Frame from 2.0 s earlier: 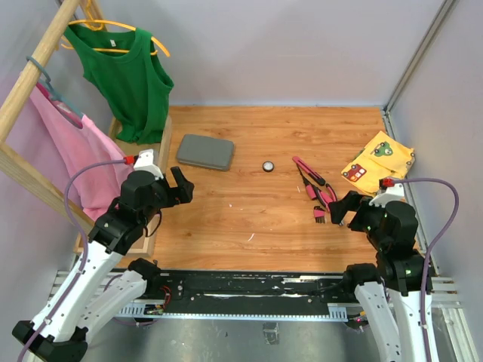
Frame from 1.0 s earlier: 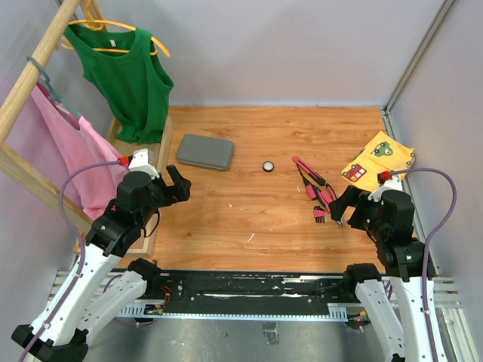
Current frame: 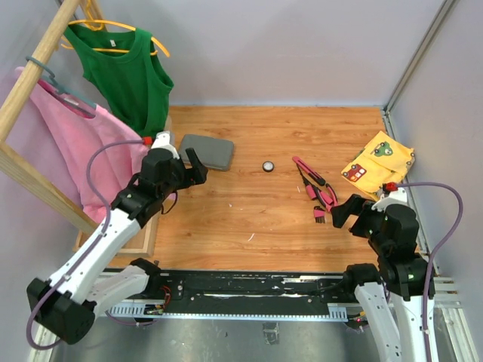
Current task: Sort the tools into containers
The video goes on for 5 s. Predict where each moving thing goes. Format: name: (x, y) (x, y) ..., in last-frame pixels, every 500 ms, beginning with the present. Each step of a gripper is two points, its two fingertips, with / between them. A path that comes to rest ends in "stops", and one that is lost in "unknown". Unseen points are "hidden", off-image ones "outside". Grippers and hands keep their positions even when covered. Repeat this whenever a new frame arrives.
grey plastic tool case: (205, 152) (205, 152) (205, 152) (205, 152) (205, 152) (205, 152) (205, 152) (205, 152) (206, 152) (212, 153) (236, 158)
pink shirt with hanger: (93, 146) (102, 142) (110, 140) (94, 155) (94, 156) (98, 157) (97, 157) (96, 156) (95, 152) (95, 153) (97, 157)
robot's left gripper: (182, 173)/(206, 168) (194, 166)/(218, 161) (214, 150)/(239, 146) (246, 156)/(271, 156) (236, 151)/(261, 151) (185, 141)/(209, 134) (171, 150)/(193, 137) (168, 155)/(189, 144) (175, 147)/(195, 138) (186, 143)/(206, 138) (213, 147)/(234, 147)
robot's right gripper: (333, 208)/(359, 214) (330, 206)/(356, 214) (332, 206)/(358, 217) (332, 202)/(358, 212) (328, 204)/(353, 212) (325, 205)/(350, 212) (323, 206)/(347, 212) (321, 206)/(345, 211) (319, 207)/(343, 211) stops

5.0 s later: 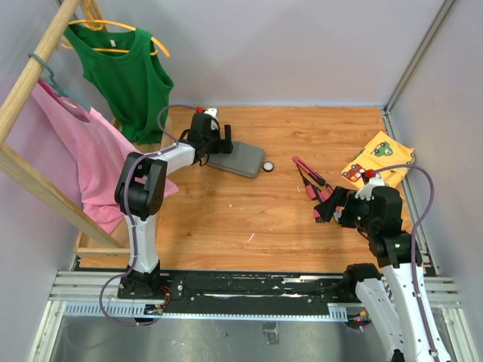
grey plastic tool case: (236, 158) (239, 159) (241, 159) (241, 159) (241, 159) (241, 159) (241, 159) (240, 160) (238, 166) (226, 180) (217, 187)
pink shirt with hanger: (97, 157) (97, 156) (93, 157) (82, 161) (82, 157) stops
robot's left gripper: (212, 146)/(232, 147) (204, 133)/(227, 131) (188, 143)/(213, 139) (172, 168)/(199, 166) (170, 179)/(197, 178) stops
robot's right gripper: (317, 206)/(341, 210) (315, 199)/(338, 204) (311, 186)/(332, 192) (300, 167)/(321, 172) (270, 149)/(290, 149) (258, 138)/(277, 137) (246, 139)/(263, 137) (237, 149)/(253, 143) (236, 165)/(252, 158) (222, 187)/(239, 177) (231, 192)/(250, 180)

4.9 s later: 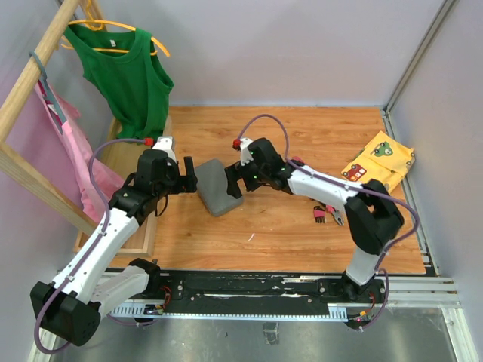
grey plastic tool case: (217, 187) (217, 187) (217, 187) (217, 187) (218, 186) (230, 186) (248, 193) (248, 194) (248, 193) (248, 193) (244, 198)
pink shirt with hanger: (82, 157) (83, 156) (87, 154) (88, 153) (90, 155) (96, 157) stops
robot's left gripper: (169, 179)/(196, 178) (174, 177)/(198, 167) (180, 177)/(203, 165) (177, 178)/(197, 165) (190, 180)/(209, 169) (210, 172)/(231, 167) (244, 168)/(264, 172) (223, 150)/(247, 153) (214, 171)/(237, 172) (224, 175)/(246, 178) (225, 193)/(244, 196)
robot's right gripper: (228, 192)/(246, 180) (245, 202)/(265, 191) (255, 214)/(275, 204) (256, 215)/(277, 205) (257, 216)/(278, 207) (260, 219)/(281, 210) (269, 222)/(291, 214) (273, 210)/(297, 204) (268, 192)/(291, 194) (263, 187)/(282, 195) (250, 188)/(265, 194)

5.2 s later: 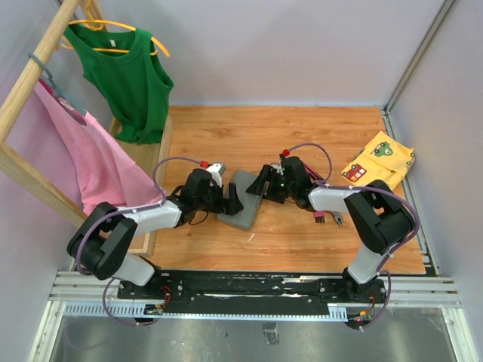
grey plastic tool case: (242, 200) (244, 212) (244, 215) (244, 215) (244, 215) (243, 215) (243, 214) (242, 213) (243, 211) stops
robot's left gripper: (224, 203)/(243, 207) (223, 220)/(243, 224) (220, 212)/(240, 215) (222, 211)/(239, 213) (224, 209)/(240, 212) (225, 209)/(241, 211) (225, 209)/(241, 211) (225, 208)/(239, 209) (226, 204)/(237, 204) stops
robot's right gripper: (247, 191)/(261, 196) (247, 205)/(265, 208) (259, 209)/(273, 210) (263, 212)/(274, 213) (264, 213)/(273, 215) (262, 211)/(272, 212) (261, 212)/(270, 214) (260, 211)/(264, 211) (262, 208)/(264, 208) (273, 211)/(275, 211) (281, 214)/(288, 213)

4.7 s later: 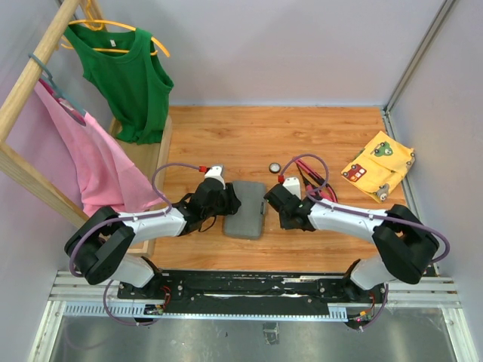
robot's right gripper: (287, 222)/(289, 221) (270, 210)/(282, 209) (265, 208)/(277, 207) (263, 208)/(274, 207) (268, 209)/(277, 208) (268, 211)/(276, 210) (275, 209)/(285, 209) (276, 212)/(287, 214) (262, 209)/(268, 212) (260, 208)/(263, 209) (264, 206)/(267, 207)

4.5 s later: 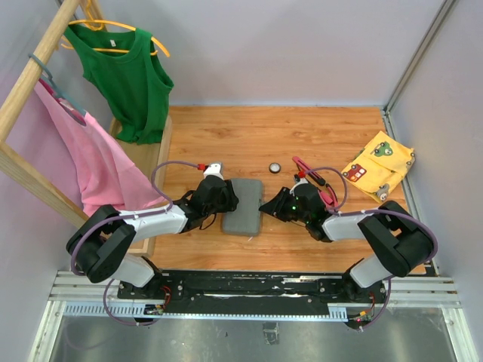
grey plastic tool case: (242, 207) (242, 207) (242, 207) (242, 208) (243, 210) (247, 210) (248, 211) (248, 211) (250, 211) stops
robot's left gripper: (226, 200)/(237, 200) (226, 200)/(237, 200) (226, 200)/(237, 200) (225, 201)/(236, 200) (210, 207)/(228, 206) (216, 204)/(237, 204) (227, 209)/(249, 210) (232, 205)/(255, 207) (233, 206)/(256, 208) (227, 203)/(249, 204) (209, 205)/(231, 203)
robot's right gripper: (260, 208)/(263, 209) (264, 206)/(267, 207) (262, 206)/(264, 207) (262, 207)/(263, 207) (263, 206)/(263, 207) (265, 204)/(266, 204) (265, 206)/(265, 207) (262, 205)/(263, 205) (263, 205)/(263, 205) (269, 205)/(270, 205) (273, 204)/(274, 204)

